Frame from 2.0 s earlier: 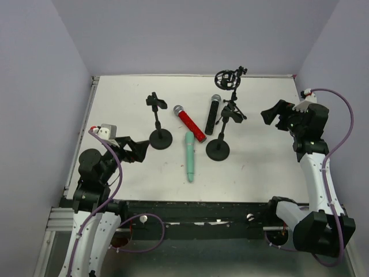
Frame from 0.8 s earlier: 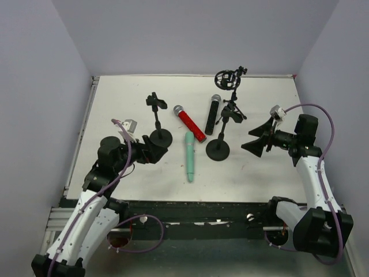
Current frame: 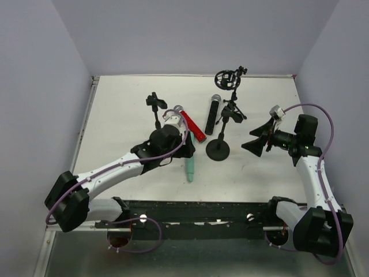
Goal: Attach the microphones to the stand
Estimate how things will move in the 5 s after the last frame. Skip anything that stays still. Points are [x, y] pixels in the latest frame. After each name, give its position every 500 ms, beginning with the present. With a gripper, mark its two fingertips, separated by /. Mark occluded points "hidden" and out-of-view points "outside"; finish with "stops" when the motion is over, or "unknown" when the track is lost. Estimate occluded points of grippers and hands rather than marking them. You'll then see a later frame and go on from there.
mint green microphone: [190, 156] [190, 156] [192, 155] [189, 156] [185, 156] [179, 148] [203, 114] [246, 105] [263, 103] [269, 101] [270, 101]
robot's left gripper: [180, 148]/[195, 149] [189, 153]/[202, 156] [186, 155]/[198, 158] [187, 155]/[194, 156] [181, 154]/[188, 156] [178, 151]/[184, 154] [196, 117]/[202, 125] [247, 106]/[252, 114] [259, 107]/[264, 115] [267, 106]/[271, 114] [234, 107]/[245, 130]
robot's right gripper: [242, 144]/[250, 132] [242, 144]/[250, 132] [242, 144]/[250, 132] [242, 143]/[250, 132] [242, 143]/[250, 132] [246, 137]/[254, 124] [254, 121]/[258, 104] [258, 110]/[259, 95] [260, 108]/[258, 93] [261, 102]/[259, 96] [260, 101]/[259, 94]

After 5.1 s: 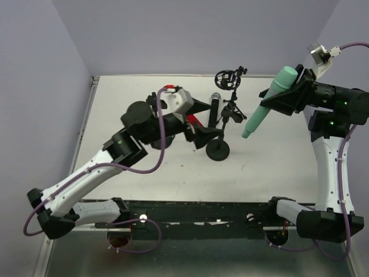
mint green microphone: [270, 101] [276, 108] [280, 110] [282, 98] [280, 92] [277, 103] [272, 113] [264, 120] [260, 124] [259, 126] [258, 126]
black round-base microphone stand: [223, 135] [223, 135] [223, 135] [223, 135] [222, 136] [218, 139] [210, 143] stops
robot's left gripper: [213, 107]/[224, 130] [201, 139]/[209, 155] [222, 120]/[230, 134] [223, 119]/[230, 126] [228, 122]/[229, 124] [221, 129]/[222, 130] [206, 129]/[212, 131] [195, 138]/[210, 152] [197, 125]/[201, 147] [206, 113]/[208, 133] [213, 112]/[213, 130]
robot's right gripper: [261, 101]/[260, 93] [266, 106]/[266, 101] [275, 104]/[273, 106] [282, 87]/[279, 90] [280, 80]/[282, 82] [273, 96]/[276, 96] [262, 111]/[265, 109] [257, 117]/[260, 114] [252, 123]/[254, 119] stops

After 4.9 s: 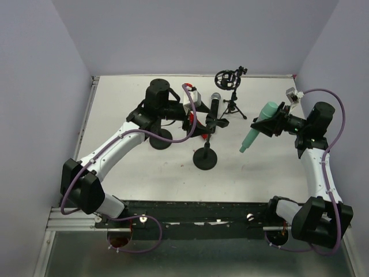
mint green microphone: [258, 126] [258, 126] [258, 127] [250, 109] [242, 111] [240, 114] [230, 117] [226, 120] stops
robot's left gripper: [211, 112]/[212, 131] [214, 115]/[215, 130] [215, 118]/[215, 128] [213, 120]/[214, 131] [213, 117]/[215, 135] [213, 124]/[214, 129] [213, 125]/[213, 130] [213, 125]/[213, 131] [212, 126]/[213, 132] [213, 125]/[214, 131] [211, 122]/[215, 138]
robot's right gripper: [252, 124]/[254, 119] [251, 125]/[254, 120] [251, 125]/[253, 121] [240, 110]/[242, 103] [233, 114]/[234, 106] [231, 116]/[232, 108] [222, 121]/[221, 112] [214, 126]/[214, 117] stops

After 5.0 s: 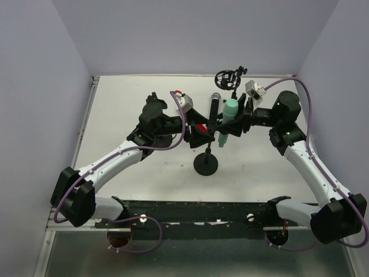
mint green microphone: [227, 122] [228, 121] [228, 122] [233, 117] [251, 100] [276, 86] [287, 82] [289, 84] stops
black round-base microphone stand: [210, 149] [210, 150] [210, 150] [216, 146] [237, 129] [254, 112] [263, 106] stops
robot's left gripper: [210, 122]/[215, 138] [200, 121]/[206, 141] [184, 132]/[192, 153] [179, 136]/[188, 156] [176, 136]/[185, 156] [172, 136]/[183, 156] [170, 135]/[182, 155] [169, 135]/[181, 154] [161, 133]/[176, 148] [149, 127]/[166, 129] [155, 113]/[168, 117]
robot's right gripper: [216, 127]/[217, 116] [221, 133]/[223, 116] [223, 134]/[223, 120] [225, 131]/[225, 122] [244, 111]/[249, 103] [271, 92]/[278, 87] [275, 88]/[283, 82] [273, 90]/[286, 81] [276, 109]/[291, 101] [262, 139]/[271, 130] [257, 145]/[264, 137]

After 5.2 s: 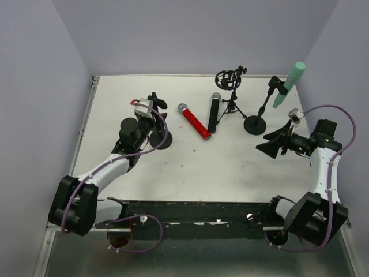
black round-base microphone stand: [159, 123] [169, 135] [180, 148] [188, 153] [192, 154] [197, 155] stops
robot's left gripper: [157, 109]/[166, 112] [160, 109]/[161, 110] [180, 132]/[181, 132] [195, 138]/[196, 138] [193, 136]/[202, 139] [187, 137]/[205, 146] [181, 143]/[198, 154] [176, 141]/[192, 157] [180, 129]/[191, 150] [187, 128]/[191, 150] [193, 141]/[198, 158]
robot's right gripper: [257, 145]/[264, 136] [257, 146]/[263, 137] [256, 146]/[263, 137] [256, 146]/[262, 137] [255, 146]/[261, 138] [255, 146]/[261, 138] [254, 151]/[259, 141] [254, 154]/[259, 142] [254, 156]/[261, 143] [250, 162]/[254, 147] [246, 164]/[249, 149]

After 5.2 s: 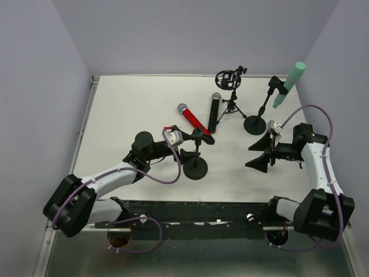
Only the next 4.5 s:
red microphone: [194, 121] [194, 121] [194, 121] [194, 121] [194, 121] [194, 121] [194, 121] [194, 121] [192, 122] [186, 126]
black round-base microphone stand: [198, 155] [198, 156] [204, 151] [204, 147] stops
robot's left gripper: [196, 138]/[201, 153] [203, 147]/[203, 147] [207, 142]/[207, 142] [205, 132]/[212, 138] [191, 138]/[203, 156] [173, 123]/[186, 124] [183, 118]/[197, 108] [183, 121]/[195, 114] [185, 121]/[193, 117] [182, 122]/[188, 120]

